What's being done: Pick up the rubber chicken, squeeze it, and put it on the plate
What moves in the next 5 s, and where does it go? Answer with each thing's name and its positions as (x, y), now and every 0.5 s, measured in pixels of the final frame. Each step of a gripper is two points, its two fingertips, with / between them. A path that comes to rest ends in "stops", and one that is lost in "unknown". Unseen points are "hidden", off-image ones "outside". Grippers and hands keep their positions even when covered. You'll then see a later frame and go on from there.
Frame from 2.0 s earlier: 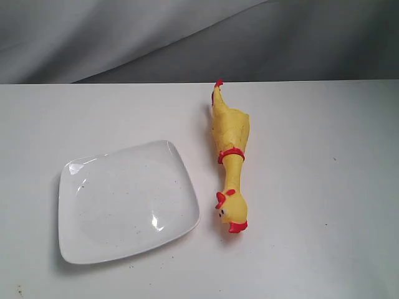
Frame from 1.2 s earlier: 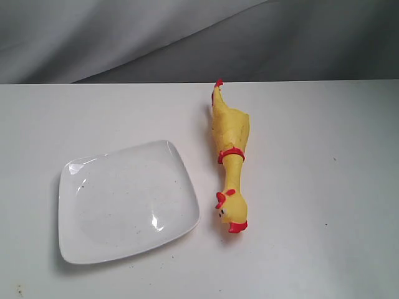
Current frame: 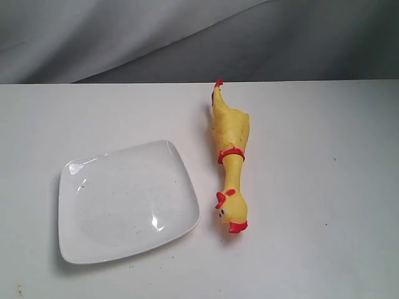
yellow rubber chicken: (231, 151) (231, 151) (231, 151) (231, 151) (231, 151) (231, 151) (224, 154) (229, 136) (238, 145) (227, 150) (215, 153)
robot's right gripper: outside outside (251, 138)/(277, 127) (227, 163)/(258, 157) (213, 165)/(242, 158) (220, 177)/(248, 171) (230, 173)/(237, 171) (236, 143)/(242, 141) (263, 138)/(268, 132) (279, 162)/(283, 155) (257, 159)/(260, 152)

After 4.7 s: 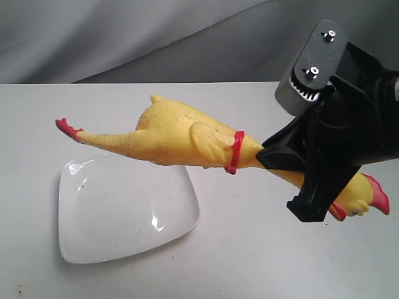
yellow rubber chicken: (217, 152) (214, 153) (210, 154) (207, 156) (208, 158) (208, 161) (213, 167) (215, 172) (217, 178) stops
robot's left gripper: outside outside outside (18, 116)/(21, 121) (95, 46)/(104, 99) (147, 45)/(167, 109) (113, 47)/(126, 107) (79, 77)/(102, 129) (113, 126)/(123, 177) (123, 71)/(144, 130) (166, 125)/(188, 202)
robot's right gripper: (262, 159)/(266, 152) (255, 159)/(259, 152) (252, 156)/(256, 149) (253, 160)/(256, 154) (253, 160)/(256, 154) (254, 166)/(257, 159) (254, 167)/(257, 161) (253, 168)/(256, 162) (253, 173)/(256, 167) stops

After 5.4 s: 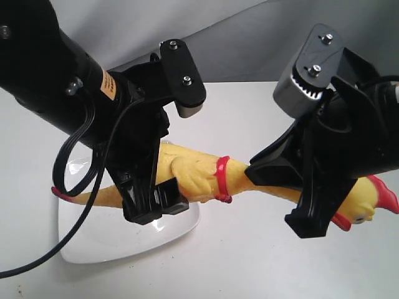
yellow rubber chicken: (216, 181) (216, 183) (215, 183) (214, 183) (213, 181) (214, 180) (213, 180) (210, 172) (197, 160) (153, 152) (144, 160)
robot's left gripper: (168, 137)/(185, 210) (169, 151)/(179, 197) (166, 153)/(178, 199) (163, 149)/(176, 202) (159, 150)/(171, 198) (157, 139)/(175, 211) (158, 152)/(171, 199) (150, 138)/(170, 206) (82, 82)/(117, 158) outside outside
robot's right gripper: (250, 175)/(253, 169) (249, 175)/(252, 169) (249, 175)/(251, 170) (248, 174)/(251, 169) (248, 175)/(251, 170) (248, 175)/(251, 170) (248, 176)/(251, 171) (248, 175)/(250, 170) (244, 150)/(247, 146) (196, 153)/(199, 149) (166, 171)/(169, 169)

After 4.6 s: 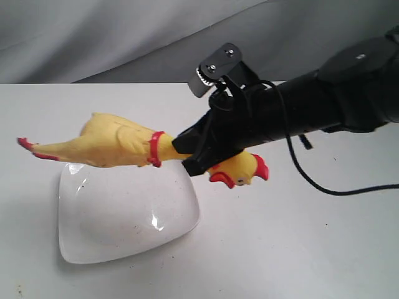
yellow rubber chicken: (145, 150) (144, 162) (142, 174) stops
robot's right gripper: (175, 146)/(178, 143) (169, 182)/(171, 180) (164, 198)/(182, 181) (181, 123)/(181, 122) outside outside outside outside outside outside outside

